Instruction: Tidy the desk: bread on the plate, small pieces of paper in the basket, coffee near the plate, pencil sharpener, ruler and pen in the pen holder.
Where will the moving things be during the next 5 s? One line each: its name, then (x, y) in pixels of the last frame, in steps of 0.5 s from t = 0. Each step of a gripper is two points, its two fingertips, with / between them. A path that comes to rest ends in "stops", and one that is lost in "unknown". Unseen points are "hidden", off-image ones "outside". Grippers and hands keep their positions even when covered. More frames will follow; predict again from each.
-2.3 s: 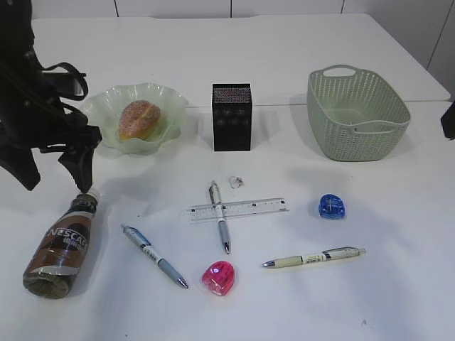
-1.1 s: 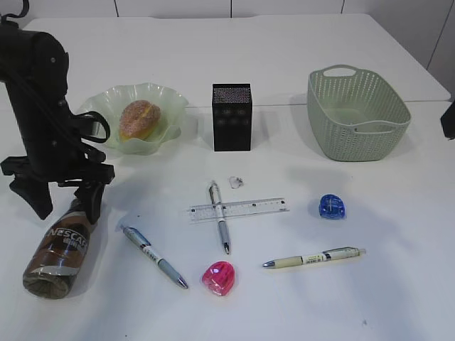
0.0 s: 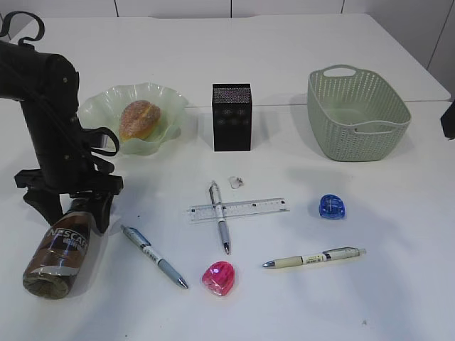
brown Nescafe coffee bottle: (63, 247) (58, 248) (54, 248) (39, 201) (25, 153) (38, 130) (61, 115) (77, 119) (92, 129) (97, 144) (99, 151)
robot's left gripper: (61, 224)/(101, 225) (68, 224)/(93, 224) (66, 224)/(83, 225) (59, 206)/(77, 207) (30, 120)/(50, 121) outside/(20, 87) (44, 75)/(63, 79) (66, 103)/(83, 105) (80, 99)/(96, 101) (88, 120)/(103, 122) (90, 125)/(105, 127)
robot's right gripper: (452, 132)/outside (452, 132)/outside (452, 132)/outside (452, 132)/outside (452, 132)/outside (452, 132)/outside outside outside outside outside outside

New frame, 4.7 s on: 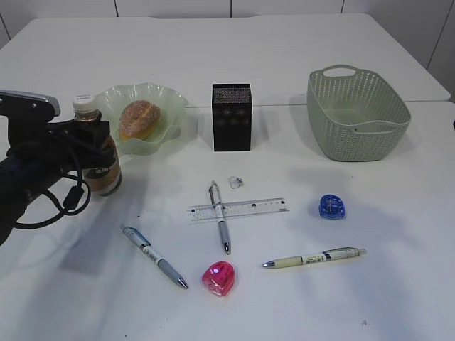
robot's left gripper: (88, 121)/(103, 123) (91, 126)/(106, 127) (86, 124)/(108, 127) (77, 109)/(108, 112) (61, 75)/(95, 79) (30, 51)/(68, 56) outside/(8, 80) outside outside outside outside
robot's right gripper: outside outside outside outside outside outside (454, 133)/outside (415, 159)/outside (395, 157)/(442, 171) (356, 161)/(402, 170) (334, 173)/(373, 180)

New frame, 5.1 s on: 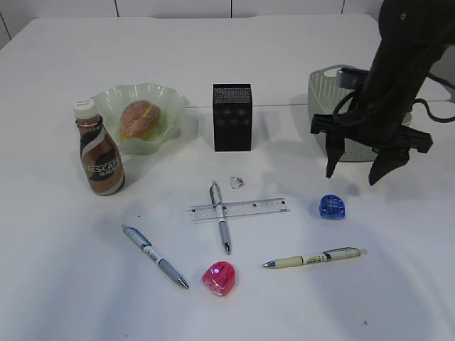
blue pencil sharpener: (332, 207) (332, 207) (332, 207) (332, 207) (333, 207) (334, 207) (334, 207) (334, 207) (339, 207) (345, 214) (320, 163)
robot's right gripper: (330, 175)/(368, 182) (321, 196)/(357, 202) (318, 205)/(353, 211) (318, 208)/(353, 213) (321, 208)/(356, 212) (322, 209)/(357, 213) (321, 209)/(356, 213) (321, 213)/(355, 217) (326, 214)/(350, 216) (333, 221)/(355, 222) (307, 168)/(327, 168)

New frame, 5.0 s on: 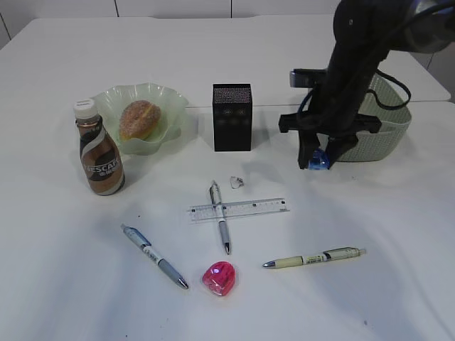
blue pencil sharpener: (318, 159) (290, 102) (265, 66) (239, 68) (230, 83) (229, 85) hidden hidden hidden hidden hidden
robot's right gripper: (304, 165)/(324, 165) (276, 107)/(296, 107) (256, 69)/(273, 67) (231, 66)/(247, 61) (228, 90)/(243, 86) (227, 88)/(243, 83) (224, 97)/(241, 93) (223, 97)/(241, 93) (219, 86)/(238, 82) (215, 76)/(234, 72) (236, 58)/(257, 53)

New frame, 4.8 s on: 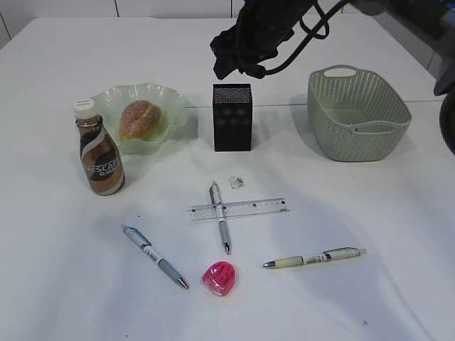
robot's right gripper: (223, 74)/(241, 69) (246, 28)/(270, 25) (282, 55)/(311, 53) (250, 183)/(278, 169) (227, 251)/(257, 234) (223, 271)/(257, 261) (210, 266)/(246, 265) (196, 262)/(237, 269) (202, 254)/(237, 269) (208, 267)/(242, 282) (205, 265)/(238, 280)

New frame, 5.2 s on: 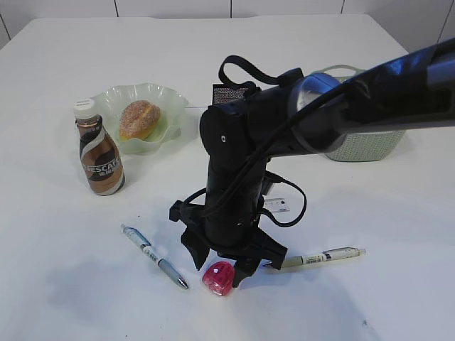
pink pencil sharpener: (219, 278) (219, 278) (219, 278) (219, 278) (218, 279) (218, 279) (218, 279) (221, 279) (220, 272) (194, 232) (192, 154)
robot's right gripper: (205, 266)/(238, 281) (206, 266)/(239, 281) (209, 265)/(242, 280) (207, 267)/(240, 282) (204, 277)/(237, 293) (205, 278)/(238, 294) (208, 280)/(234, 293) (208, 278)/(231, 288) (215, 282)/(241, 289) (184, 242)/(211, 243) (178, 163)/(203, 158)

